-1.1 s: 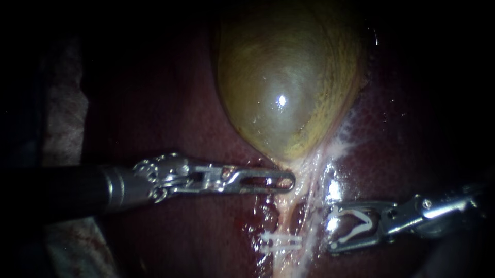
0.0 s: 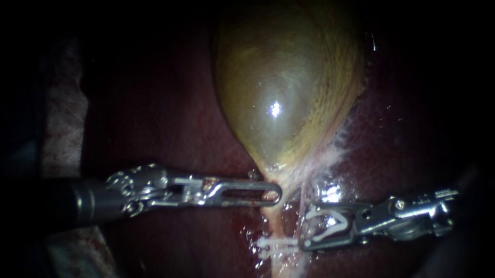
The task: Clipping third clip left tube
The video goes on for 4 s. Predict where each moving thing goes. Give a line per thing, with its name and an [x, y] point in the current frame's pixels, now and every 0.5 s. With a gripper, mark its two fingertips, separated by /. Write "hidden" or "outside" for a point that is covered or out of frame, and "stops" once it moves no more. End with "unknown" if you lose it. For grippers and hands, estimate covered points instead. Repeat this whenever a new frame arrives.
white plastic surgical clip: [328, 225] [308, 226] [292, 225] [287, 226] [278, 226] [272, 226] [267, 226] stops
right gripper: [302, 246]/[309, 208] [280, 243]/[292, 209] [267, 242]/[276, 209] [263, 242]/[273, 211] [254, 240]/[265, 212] [248, 240]/[260, 214] [243, 239]/[254, 215] [243, 231]/[247, 221] [241, 230]/[245, 222]

